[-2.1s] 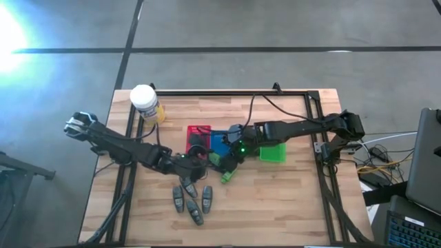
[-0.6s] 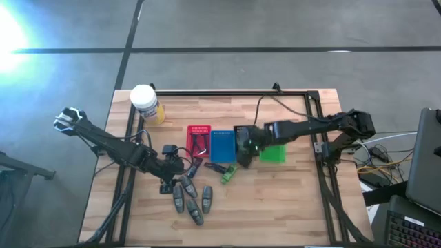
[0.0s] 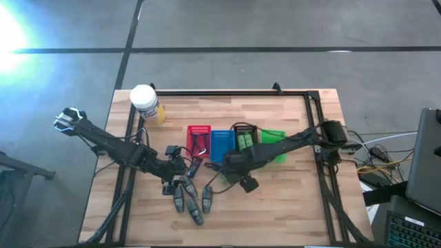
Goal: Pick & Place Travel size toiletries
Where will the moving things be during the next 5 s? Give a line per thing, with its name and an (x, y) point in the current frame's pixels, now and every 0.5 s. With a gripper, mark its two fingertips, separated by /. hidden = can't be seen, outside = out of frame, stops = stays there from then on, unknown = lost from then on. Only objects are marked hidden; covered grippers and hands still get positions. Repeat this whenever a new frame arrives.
small green bottle: (229, 174) hidden hidden hidden (248, 139) (248, 142) stops
robot's left gripper: (187, 168)/(186, 181) (187, 168)/(185, 181) (187, 166)/(185, 180) (187, 164)/(186, 177) (189, 163)/(189, 176) (191, 166)/(190, 179) (201, 168)/(200, 181) (209, 169)/(209, 182) (208, 159)/(207, 170) (210, 163)/(208, 170) (212, 163)/(211, 169)
robot's right gripper: (236, 181)/(230, 171) (236, 178)/(230, 171) (238, 183)/(235, 177) (248, 170)/(248, 164) (246, 144)/(251, 142) (243, 145)/(251, 141) (247, 159)/(254, 150) (254, 159)/(259, 152) (255, 156)/(260, 149) (255, 153)/(261, 146) (256, 152)/(262, 146)

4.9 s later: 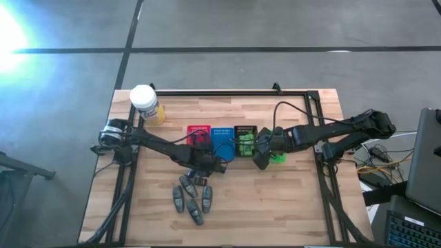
dark navy toiletry tube: (215, 167) (212, 173) (212, 171) (217, 164) (228, 158) (232, 157) (237, 156) (238, 155) (238, 154) (246, 150) (266, 141)
robot's left gripper: (212, 163)/(210, 170) (209, 170)/(209, 171) (207, 168)/(207, 169) (212, 163)/(213, 164) (223, 158)/(223, 159) (228, 157)/(228, 158) (235, 155)/(235, 156) (234, 154)/(234, 155) (233, 153)/(234, 154) (232, 150)/(234, 157) (224, 153)/(227, 163)
robot's right gripper: (256, 152)/(262, 146) (257, 153)/(263, 145) (258, 152)/(263, 146) (252, 156)/(254, 150) (247, 168)/(245, 157) (245, 165)/(244, 153) (244, 162)/(243, 149) (240, 162)/(241, 151) (240, 159)/(240, 152) (243, 156)/(244, 151) (268, 144)/(270, 140)

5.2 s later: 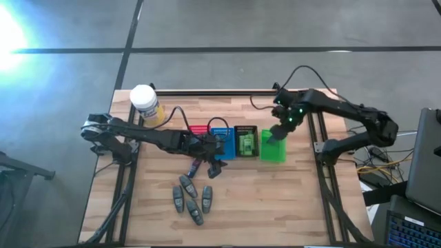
dark navy toiletry tube: (274, 137) (274, 145) stops
dark purple toiletry tube: (194, 167) (194, 167) (194, 167) (194, 167) hidden hidden hidden (204, 167) (220, 157) (229, 151) (232, 148)
robot's left gripper: (224, 153)/(227, 163) (217, 153)/(220, 163) (216, 154)/(218, 164) (214, 154)/(217, 164) (187, 155)/(192, 164) (187, 163)/(195, 170) (187, 170)/(194, 177) (193, 171)/(195, 176) (214, 156)/(215, 162) (225, 147)/(226, 154) (224, 147)/(225, 154)
robot's right gripper: (275, 139)/(278, 137) (274, 147)/(277, 145) (272, 148)/(276, 144) (274, 136)/(279, 131) (265, 141)/(269, 135) (264, 143)/(268, 136) (264, 142)/(268, 136) (263, 149)/(266, 144) (245, 150)/(247, 147) (240, 152)/(244, 148) (237, 150)/(239, 148)

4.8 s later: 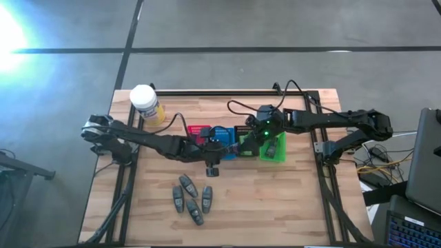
robot's left gripper: (225, 147)/(226, 153) (224, 147)/(225, 153) (224, 145)/(226, 156) (220, 144)/(221, 157) (215, 145)/(218, 157) (207, 153)/(211, 165) (193, 167)/(198, 179) (185, 172)/(182, 185) (185, 170)/(179, 181) (190, 177)/(183, 187) (191, 180)/(185, 189)
robot's right gripper: (237, 150)/(240, 148) (238, 149)/(239, 148) (241, 146)/(241, 146) (276, 134)/(276, 134) (278, 138)/(278, 138) (272, 146)/(272, 145) (270, 152)/(275, 146) (257, 167)/(262, 158) (256, 172)/(262, 163) stops

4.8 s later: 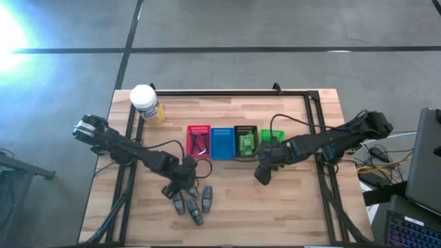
gray travel bottle: (189, 187) (189, 187) (205, 156) (220, 145) (221, 138) (221, 137) (222, 142) stops
robot's left gripper: (191, 179)/(184, 189) (189, 180)/(184, 188) (200, 152)/(202, 161) (214, 140)/(217, 149) (214, 138)/(220, 143) (217, 142)/(224, 141) (220, 142)/(230, 141) (196, 163)/(198, 176) (179, 190)/(169, 198) (181, 194)/(171, 202) (180, 195)/(173, 201)
robot's right gripper: (256, 171)/(262, 162) (255, 170)/(260, 163) (241, 166)/(245, 158) (229, 151)/(233, 147) (233, 142)/(238, 138) (253, 135)/(258, 131) (255, 135)/(260, 130) (259, 140)/(266, 133) stops

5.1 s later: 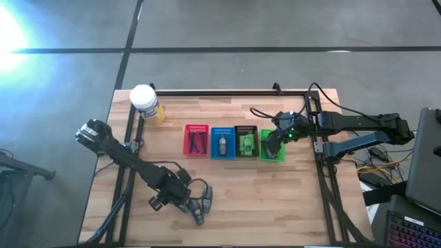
gray travel bottle: (180, 203) (198, 168) (216, 134) (216, 138) (217, 141) (218, 144) stops
robot's left gripper: (178, 193)/(171, 199) (186, 167)/(181, 175) (208, 137)/(213, 144) (208, 129)/(202, 135) (217, 126)/(209, 129) (219, 137)/(211, 138) (223, 137)/(211, 141) (207, 149)/(201, 161) (197, 202)/(186, 206) (198, 209)/(187, 214) (194, 198)/(185, 202)

